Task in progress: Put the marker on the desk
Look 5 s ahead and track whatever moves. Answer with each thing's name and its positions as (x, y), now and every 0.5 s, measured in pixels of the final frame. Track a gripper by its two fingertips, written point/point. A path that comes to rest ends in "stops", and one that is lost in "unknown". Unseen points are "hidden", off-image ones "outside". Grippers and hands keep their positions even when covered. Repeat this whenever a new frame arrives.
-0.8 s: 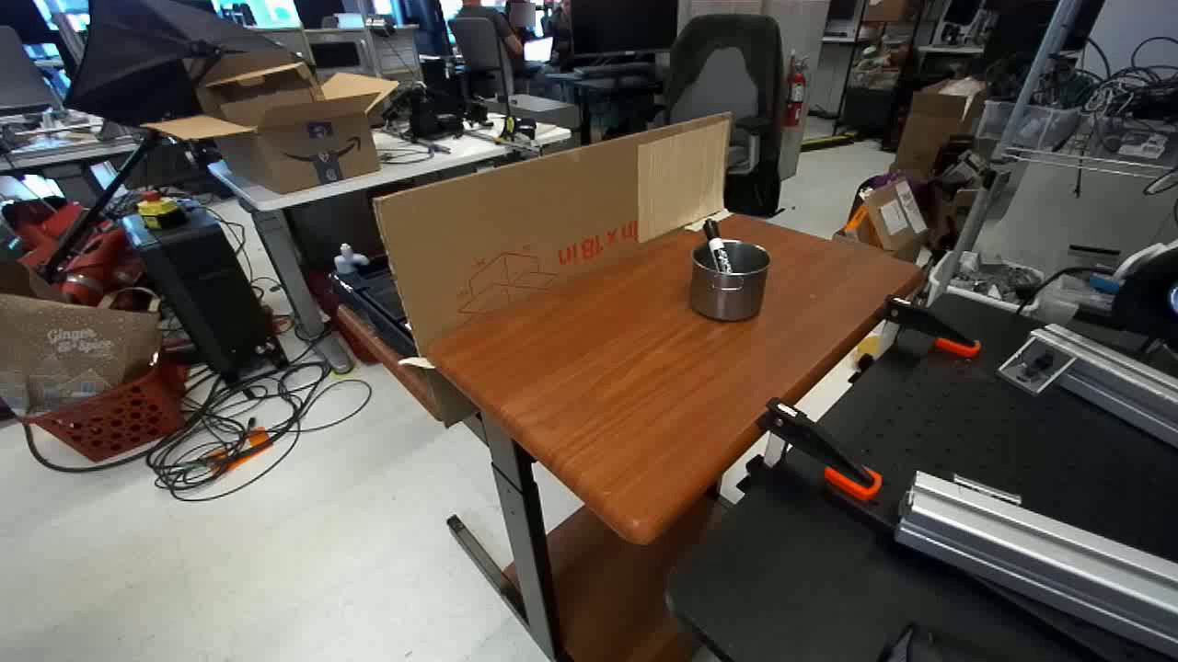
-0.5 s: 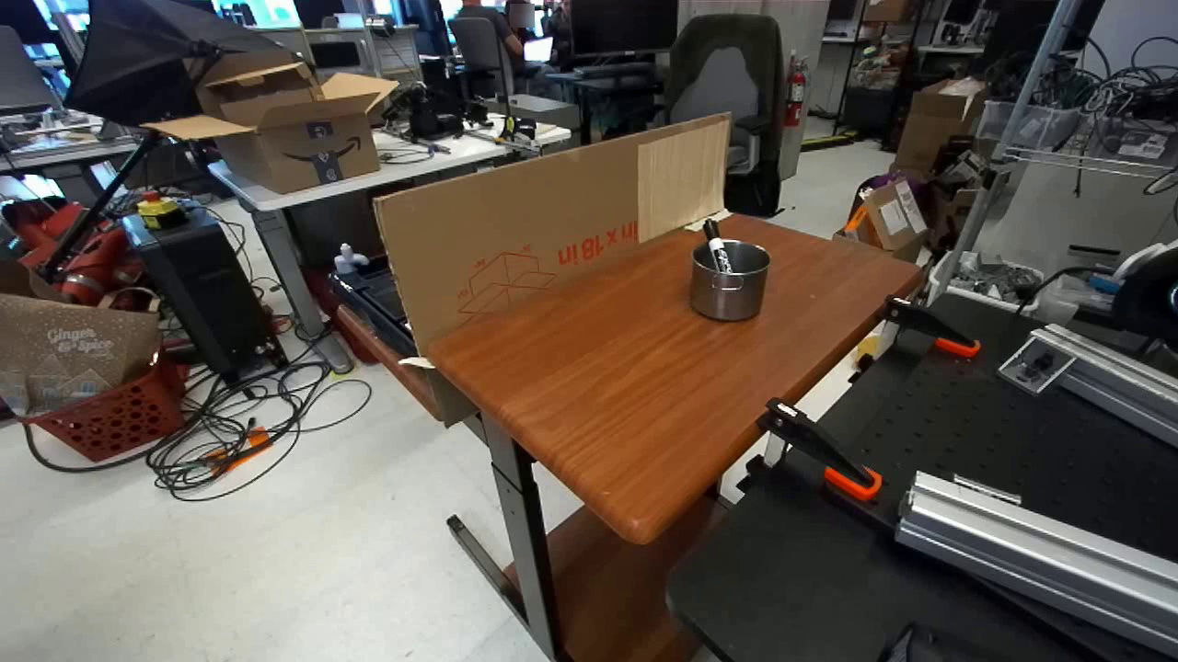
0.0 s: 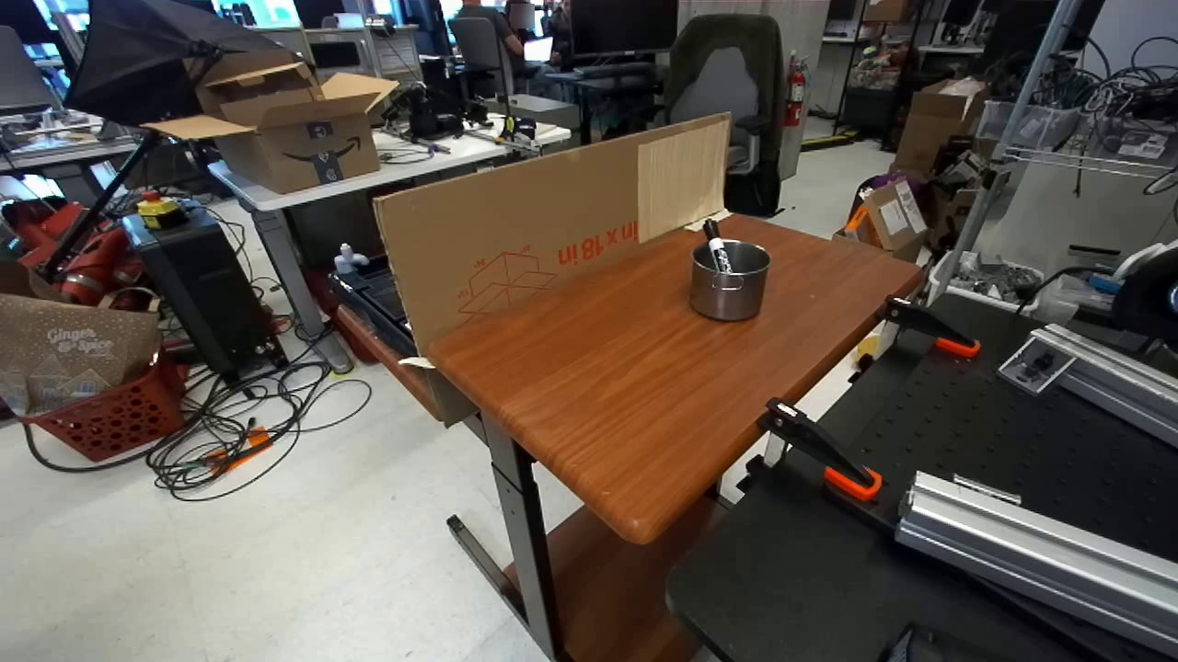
black and white marker: (723, 263) (723, 263) (723, 263) (723, 263) (723, 263) (723, 263) (716, 252) (699, 223) (675, 198) (652, 218) (643, 255)
gripper: (994, 9)/(960, 21) (927, 68)/(887, 84) (818, 144)/(776, 163) (760, 179)/(717, 197) (735, 211)/(691, 228) (717, 227)/(694, 236) (709, 232)/(700, 236) (696, 206)/(687, 209) (662, 159)/(652, 162) (630, 172)/(620, 175) (622, 222)/(612, 226)

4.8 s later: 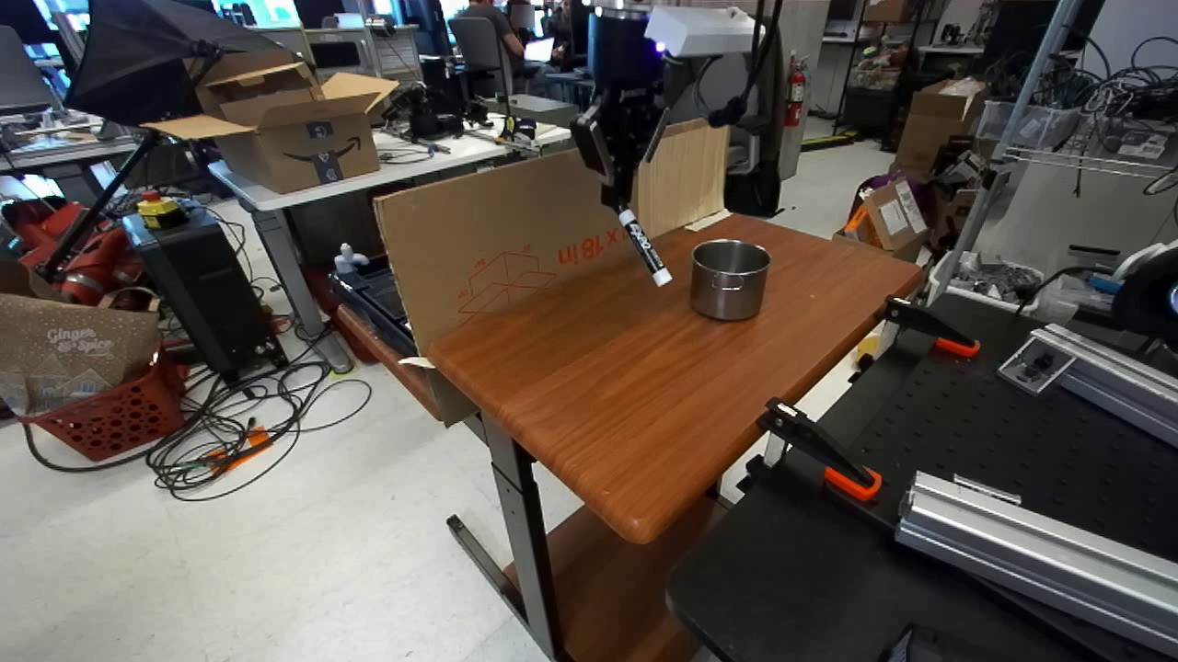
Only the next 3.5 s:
black and white marker: (640, 239) (646, 279) (652, 315) (659, 317) stops
gripper: (622, 201)/(612, 205) (621, 253)/(612, 257) (625, 293)/(616, 299) (630, 312)/(619, 319) (639, 308)/(606, 331) (641, 304)/(600, 331) (625, 290)/(583, 317) (592, 240)/(552, 270)

